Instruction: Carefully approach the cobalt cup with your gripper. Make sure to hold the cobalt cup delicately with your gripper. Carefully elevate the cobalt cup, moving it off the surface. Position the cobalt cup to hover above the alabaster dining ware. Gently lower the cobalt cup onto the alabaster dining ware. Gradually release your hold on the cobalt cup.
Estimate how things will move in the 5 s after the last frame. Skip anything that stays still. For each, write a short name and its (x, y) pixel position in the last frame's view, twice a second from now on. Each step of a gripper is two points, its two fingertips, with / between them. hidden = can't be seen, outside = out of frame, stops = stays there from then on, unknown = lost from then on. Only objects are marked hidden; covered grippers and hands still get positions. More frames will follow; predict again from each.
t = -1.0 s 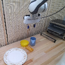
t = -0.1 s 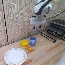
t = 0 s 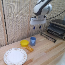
blue cup: (33, 41) (33, 41) (33, 41) (33, 41) (33, 41) (34, 39) (34, 33) (32, 30) (27, 31) (21, 36) (17, 43)
gripper: (40, 28)/(35, 29) (40, 33)/(34, 34) (40, 37)/(35, 38) (40, 39)/(35, 40) (39, 41)/(35, 41) (37, 40)/(37, 40) (38, 34)/(37, 34) (36, 29)/(36, 29) (31, 30)/(31, 30) (25, 34)/(24, 34) (20, 41)/(19, 41)

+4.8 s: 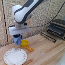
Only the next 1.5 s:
blue cup: (17, 40) (15, 47) (14, 52) (14, 53)
gripper: (21, 38)/(21, 38) (18, 45)/(18, 45) (18, 51)/(18, 51) (18, 51)/(16, 51)

